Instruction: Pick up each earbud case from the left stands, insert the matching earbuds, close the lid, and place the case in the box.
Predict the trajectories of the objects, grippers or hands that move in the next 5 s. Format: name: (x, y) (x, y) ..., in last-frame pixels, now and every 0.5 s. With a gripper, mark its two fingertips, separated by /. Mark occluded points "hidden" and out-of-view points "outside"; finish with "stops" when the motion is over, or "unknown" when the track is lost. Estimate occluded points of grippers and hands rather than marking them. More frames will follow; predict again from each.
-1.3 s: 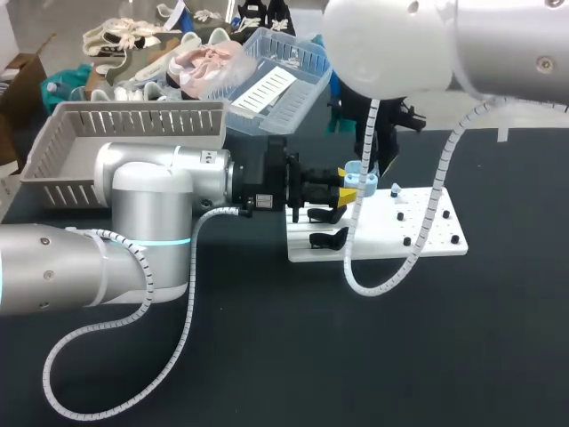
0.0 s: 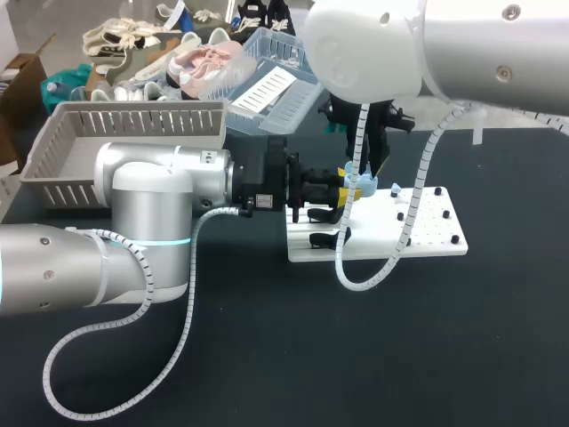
robot's right gripper: (369, 173)/(376, 175) (369, 174)/(376, 176) (369, 176)/(376, 178) (369, 179)/(377, 181) (360, 178)/(382, 184) (356, 175)/(387, 183) (356, 176)/(390, 185) (355, 176)/(391, 186) (351, 178)/(392, 189) (358, 183)/(400, 195) (353, 178)/(401, 192)

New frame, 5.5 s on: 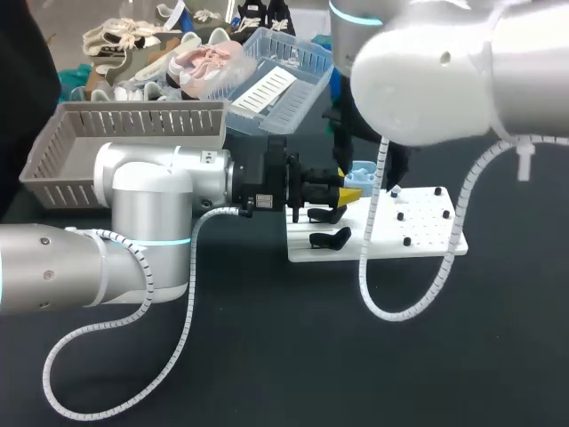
robot's right gripper: (352, 175)/(390, 189) (350, 179)/(375, 189) (350, 178)/(371, 186) (350, 176)/(368, 182) (351, 176)/(366, 180) (354, 177)/(364, 180) (353, 177)/(361, 179) (359, 172)/(367, 176) (363, 164)/(371, 168) (364, 164)/(372, 168) (364, 169)/(372, 173)

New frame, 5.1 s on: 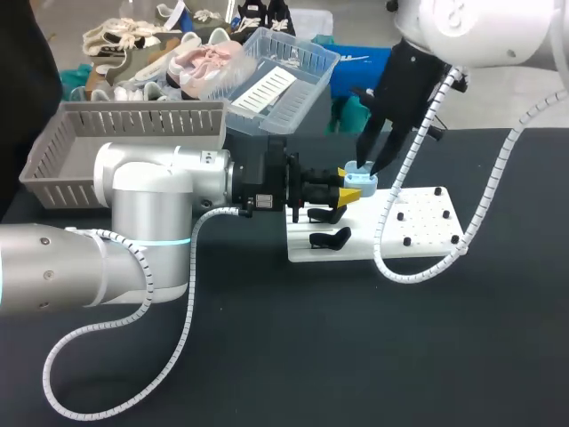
robot's right gripper: (365, 170)/(373, 174) (366, 172)/(373, 177) (368, 172)/(376, 177) (370, 167)/(377, 172) (369, 166)/(376, 171) (368, 167)/(376, 172) (369, 171)/(377, 175) (367, 172)/(375, 176) (360, 169)/(377, 179) (364, 153)/(389, 166) (391, 152)/(416, 166)

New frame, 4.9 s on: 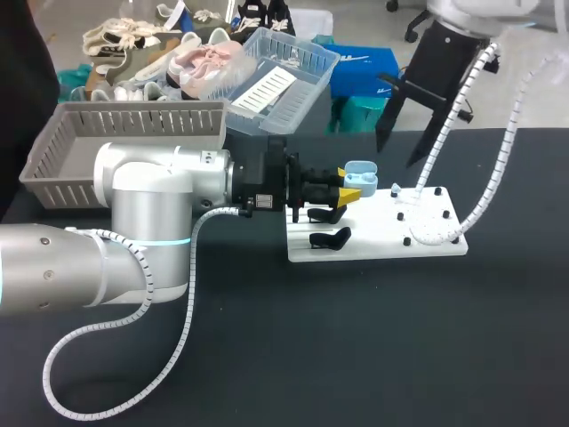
robot's right gripper: (383, 153)/(409, 167) (413, 158)/(440, 173) (428, 165)/(453, 179) (417, 176)/(439, 184) (396, 181)/(414, 186) (387, 188)/(406, 193) (386, 188)/(404, 192) (389, 188)/(405, 192) (391, 190)/(405, 193) (394, 191)/(402, 192) (397, 180)/(405, 182)

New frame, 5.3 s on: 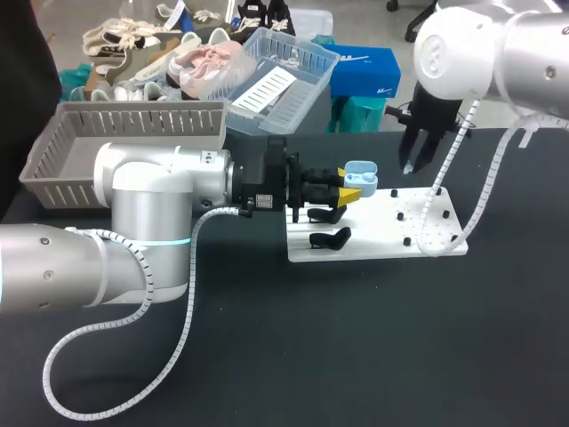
light blue earbud: (408, 168) (426, 158) (410, 151) (382, 160) (367, 167) (362, 165) (366, 165) (359, 163) (357, 163) (357, 168) (357, 170)
robot's right gripper: (407, 168)/(414, 171) (424, 158)/(432, 161) (409, 151)/(418, 153) (378, 166)/(387, 167) (366, 165)/(375, 165) (359, 165)/(368, 166) (363, 165)/(371, 164) (356, 163)/(364, 161) (354, 167)/(361, 165) stops

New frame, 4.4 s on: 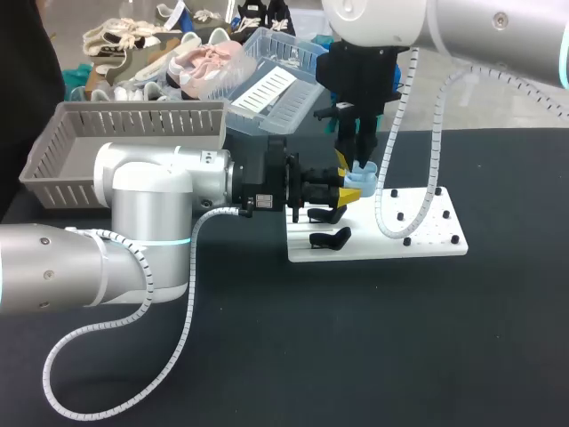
light blue earbud case: (361, 179) (361, 179) (361, 179) (361, 179) (361, 179) (361, 179) (361, 179) (361, 179) (361, 180) (356, 176) (338, 152)
robot's left gripper: (359, 182)/(360, 193) (359, 183)/(360, 194) (359, 182)/(360, 193) (359, 182)/(360, 193) (358, 182)/(360, 193) (359, 182)/(360, 193) (359, 182)/(360, 193) (359, 182)/(360, 193) (359, 183)/(360, 194) (358, 179)/(359, 190) (328, 149)/(330, 160)
robot's right gripper: (352, 168)/(359, 166) (355, 169)/(362, 167) (353, 172)/(361, 170) (353, 175)/(361, 172) (345, 175)/(364, 169) (351, 159)/(404, 152) (369, 147)/(424, 151) (372, 160)/(425, 163) (368, 165)/(421, 166) (371, 153)/(425, 159) (384, 159)/(437, 172)

